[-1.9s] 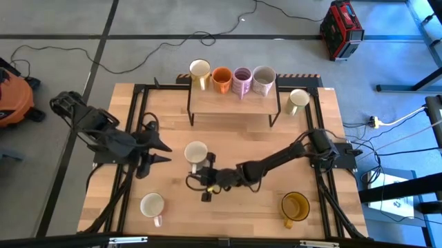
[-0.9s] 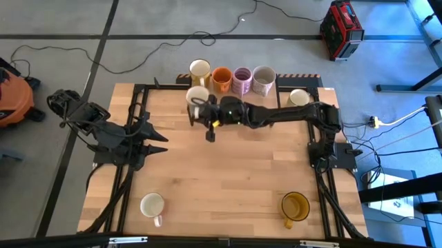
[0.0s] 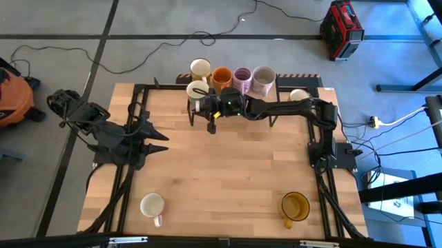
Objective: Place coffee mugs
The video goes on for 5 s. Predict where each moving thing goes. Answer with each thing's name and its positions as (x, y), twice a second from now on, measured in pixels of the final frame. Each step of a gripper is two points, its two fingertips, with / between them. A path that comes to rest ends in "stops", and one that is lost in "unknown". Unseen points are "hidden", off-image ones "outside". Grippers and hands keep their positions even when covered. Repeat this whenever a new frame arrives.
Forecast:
red mug with white interior: (153, 207) (153, 207) (153, 207) (153, 207) (153, 207) (153, 207) (153, 207) (153, 207) (153, 207) (154, 207) (164, 205)
robot's left gripper: (169, 140)/(168, 149) (169, 140)/(169, 149) (169, 140)/(169, 149) (169, 141)/(169, 149) (169, 141)/(169, 149) (173, 154)/(173, 163) (166, 178)/(165, 187) (156, 195)/(157, 203) (153, 191)/(153, 199) (156, 191)/(155, 198) (166, 194)/(166, 195)
robot's right gripper: (193, 112)/(193, 112) (193, 112)/(193, 111) (194, 115)/(195, 109) (199, 113)/(200, 107) (211, 121)/(212, 115) (215, 163)/(215, 156) (221, 188)/(221, 180) (225, 208)/(224, 200) stops

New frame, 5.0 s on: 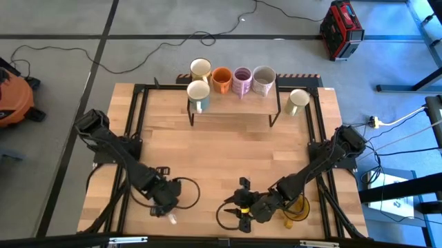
red mug with white interior: (164, 205) (190, 189) (206, 180) (208, 182) (210, 184) (210, 184) (210, 184) (212, 184) (216, 184) (216, 163) (216, 136)
robot's left gripper: (166, 194)/(166, 195) (196, 175)/(196, 176) (208, 172)/(208, 173) (209, 172)/(209, 177) (202, 174)/(202, 182) (175, 175)/(176, 183) (174, 176)/(175, 183) (174, 175)/(176, 182) (175, 174)/(176, 181) (170, 172)/(170, 180) (166, 165)/(165, 173)
robot's right gripper: (225, 211)/(225, 203) (228, 208)/(229, 201) (231, 211)/(231, 204) (233, 213)/(233, 205) (229, 207)/(230, 198) (224, 203)/(224, 192) (216, 209)/(216, 201) (215, 207)/(215, 204) (214, 206)/(214, 205) (213, 195)/(213, 194) (209, 159)/(209, 158)

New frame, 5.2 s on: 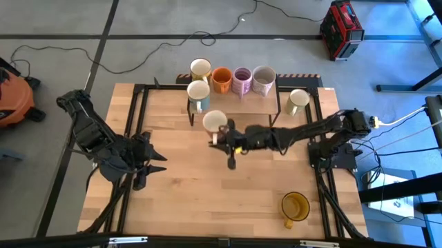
red mug with white interior: (215, 125) (217, 108) (219, 102) (220, 101) stops
robot's left gripper: (167, 161)/(166, 169) (169, 155)/(170, 163) (171, 151)/(172, 159) stops
robot's right gripper: (209, 146)/(209, 145) (213, 125)/(213, 125) (213, 120)/(213, 120) (215, 119)/(215, 119) (217, 114)/(217, 114) (214, 115)/(214, 115) (215, 117)/(215, 114) (215, 116)/(215, 111) (215, 119)/(216, 113) (220, 119)/(221, 113) (234, 129)/(236, 123)

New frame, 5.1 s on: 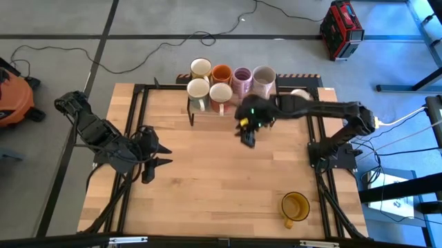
mustard yellow mug: (295, 209) (295, 209) (295, 209) (295, 209) (294, 209) (291, 206) (283, 198) (276, 194) stops
robot's left gripper: (172, 153)/(172, 161) (174, 166)/(173, 174) (182, 181)/(181, 190) (185, 182)/(184, 191) stops
robot's right gripper: (235, 136)/(237, 130) (245, 185)/(247, 178) (272, 230)/(275, 224) (296, 243)/(299, 235) (287, 237)/(289, 230) (280, 229)/(283, 223) (269, 221)/(272, 215) (263, 216)/(267, 210) (265, 213)/(269, 206) (271, 217)/(275, 211) (273, 223)/(276, 216)

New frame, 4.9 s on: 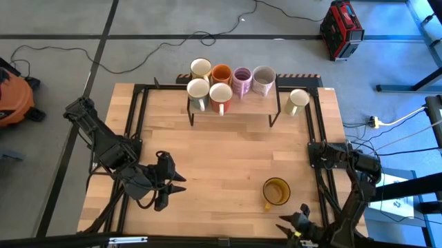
mustard yellow mug: (276, 193) (275, 192) (270, 188) (269, 188) (272, 189) (273, 182) (253, 163) (231, 140) (240, 123) (242, 113) (243, 109)
robot's left gripper: (186, 181)/(186, 189) (188, 177)/(189, 185) (190, 173)/(191, 181) (190, 174)/(191, 181) (190, 175)/(191, 182) (192, 178)/(192, 185) (185, 165)/(183, 173) (183, 157)/(181, 165) (183, 157)/(181, 165) (184, 153)/(183, 161) (184, 152)/(183, 160)
robot's right gripper: (276, 224)/(279, 217) (261, 213)/(265, 207) (253, 206)/(257, 200) (253, 202)/(254, 201) (258, 207)/(258, 206) (259, 203)/(260, 202) (245, 179)/(246, 178) (221, 159)/(221, 158) (237, 144)/(237, 143) (237, 131)/(237, 131) (238, 130)/(238, 129)

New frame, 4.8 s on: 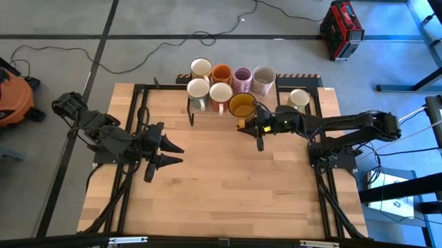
mustard yellow mug: (242, 110) (244, 108) (243, 108) (243, 106) (244, 105) (245, 104) (247, 102) stops
robot's right gripper: (237, 129)/(237, 128) (239, 127)/(239, 126) (238, 127)/(238, 126) (238, 124)/(238, 123) (238, 123)/(238, 123) (239, 122)/(239, 122) (241, 117)/(241, 116) (238, 118)/(238, 117) stops

